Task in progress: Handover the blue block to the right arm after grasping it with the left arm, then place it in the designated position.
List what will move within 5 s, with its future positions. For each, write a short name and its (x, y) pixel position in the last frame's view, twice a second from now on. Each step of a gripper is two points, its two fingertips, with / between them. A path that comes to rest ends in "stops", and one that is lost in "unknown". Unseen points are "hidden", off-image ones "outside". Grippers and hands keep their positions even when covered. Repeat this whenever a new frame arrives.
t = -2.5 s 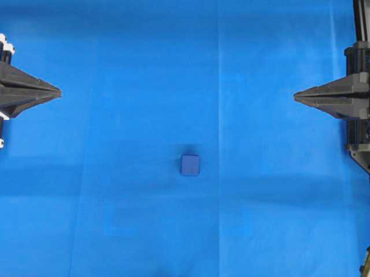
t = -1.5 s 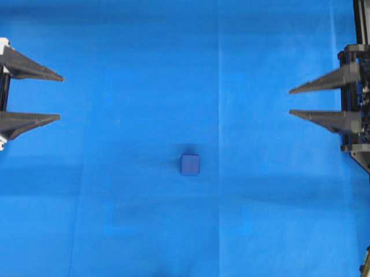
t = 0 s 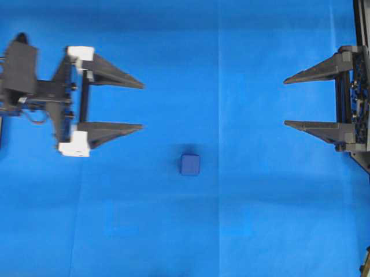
left gripper: (144, 87)/(143, 127) (205, 107)/(202, 147) (229, 116)/(228, 153) (208, 133)/(209, 169) (200, 139)/(201, 173) (195, 143)/(195, 174) (195, 143)/(195, 175) (196, 144)/(196, 175) (193, 148)/(194, 177) (193, 151)/(193, 178) (192, 153)/(192, 176)
right gripper: (283, 82)/(284, 123) (282, 83)/(283, 123) (280, 84)/(281, 123) (278, 84)/(280, 124) (278, 84)/(279, 124) (278, 84)/(279, 123) (278, 84)/(278, 123) (276, 85)/(277, 124) (275, 86)/(276, 125) (271, 87)/(272, 126) (268, 87)/(269, 125)

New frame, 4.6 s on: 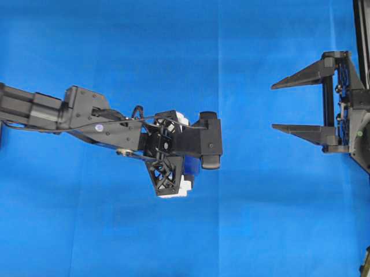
blue block: (190, 165) (190, 164) (189, 163) (190, 162) (187, 153) (184, 143) (183, 139) (183, 138) (183, 137) (183, 136) (170, 122)
left gripper: (193, 152)/(193, 178) (191, 153)/(192, 175) (190, 154)/(191, 173) (191, 152)/(192, 172) (192, 141)/(193, 165) (191, 130)/(192, 156) (190, 126)/(191, 154) (190, 125)/(191, 153) (190, 125)/(191, 153) (191, 123)/(193, 152) (179, 109)/(181, 140)

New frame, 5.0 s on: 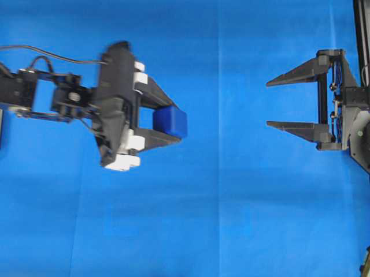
blue block: (170, 122) (164, 118) (158, 115) (154, 112) (154, 110) (154, 106) stops
left gripper: (179, 109)/(181, 140) (175, 106)/(176, 137) (170, 103)/(170, 133) (167, 100)/(166, 130) (167, 97)/(166, 128) stops
right gripper: (266, 85)/(267, 123) (265, 84)/(266, 123) (265, 83)/(265, 123) (265, 82)/(265, 121) (270, 83)/(267, 112) (267, 94)/(265, 110) (267, 95)/(265, 110) (267, 95)/(265, 110) (265, 95)/(263, 110) (237, 95)/(239, 111) (182, 95)/(190, 111)

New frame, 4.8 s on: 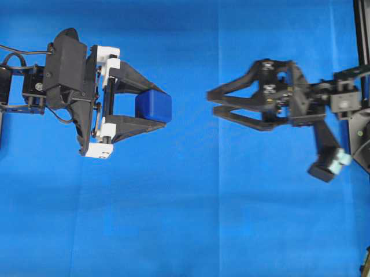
blue block: (154, 106) (154, 106) (154, 106) (154, 106) (158, 105) (177, 103) (197, 101) (227, 100) (235, 100) (241, 98) (243, 94)
right gripper: (206, 96)/(212, 111) (150, 95)/(161, 110) (143, 95)/(155, 109) (136, 96)/(149, 108) (135, 96)/(148, 107) (156, 92)/(168, 106) (176, 89)/(188, 104) (206, 87)/(217, 103) (213, 86)/(225, 104) (221, 78)/(227, 108) (224, 76)/(228, 107)

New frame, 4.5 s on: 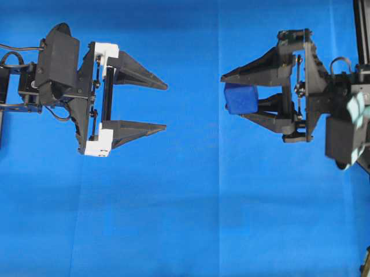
blue block: (241, 98) (243, 94) (245, 90) (246, 87) (247, 87) (249, 89) (255, 95) (260, 102) (261, 103) (240, 122) (218, 141)
right gripper: (221, 78)/(227, 109) (224, 76)/(228, 107) (227, 74)/(229, 106) (230, 73)/(230, 104) (230, 72)/(230, 104) (233, 75)/(233, 106) (239, 82)/(240, 111) (244, 89)/(246, 117) (245, 90)/(247, 118) (226, 111)/(229, 137) (208, 131)/(210, 155)

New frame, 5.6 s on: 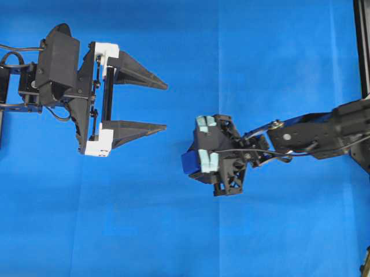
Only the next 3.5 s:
blue block: (192, 162) (187, 163) (186, 163) (195, 164) hidden hidden (205, 163) (205, 163)
right gripper: (187, 152)/(188, 175) (183, 153)/(183, 176) (180, 152)/(180, 177) (184, 144)/(184, 181) (191, 136)/(191, 173) (216, 112)/(215, 152) (232, 97)/(230, 139) (234, 96)/(233, 138)

